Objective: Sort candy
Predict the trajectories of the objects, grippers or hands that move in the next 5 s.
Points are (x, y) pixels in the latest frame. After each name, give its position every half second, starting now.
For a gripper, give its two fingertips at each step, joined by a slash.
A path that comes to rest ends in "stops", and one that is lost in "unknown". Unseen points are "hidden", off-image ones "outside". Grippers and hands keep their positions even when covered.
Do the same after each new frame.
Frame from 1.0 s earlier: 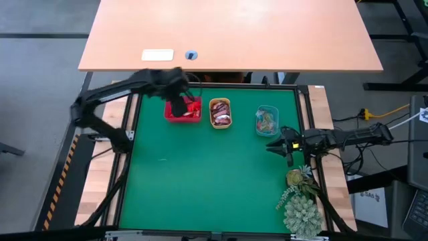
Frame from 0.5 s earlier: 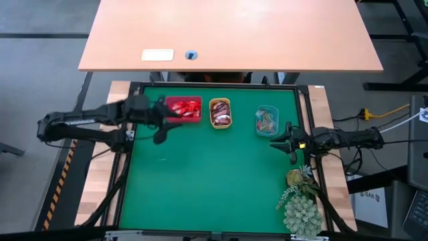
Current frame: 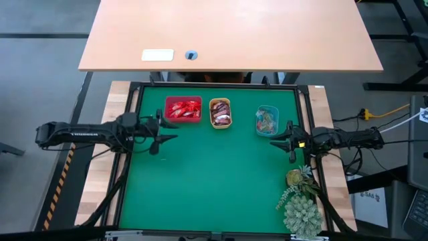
robot's left gripper: (179, 128)/(179, 135) (178, 133)/(177, 140) (178, 132)/(177, 139) (175, 134)/(174, 141) (168, 130)/(167, 138) (160, 126)/(159, 134) (160, 126)/(159, 134) (162, 127)/(160, 135) (169, 134)/(168, 141) stops

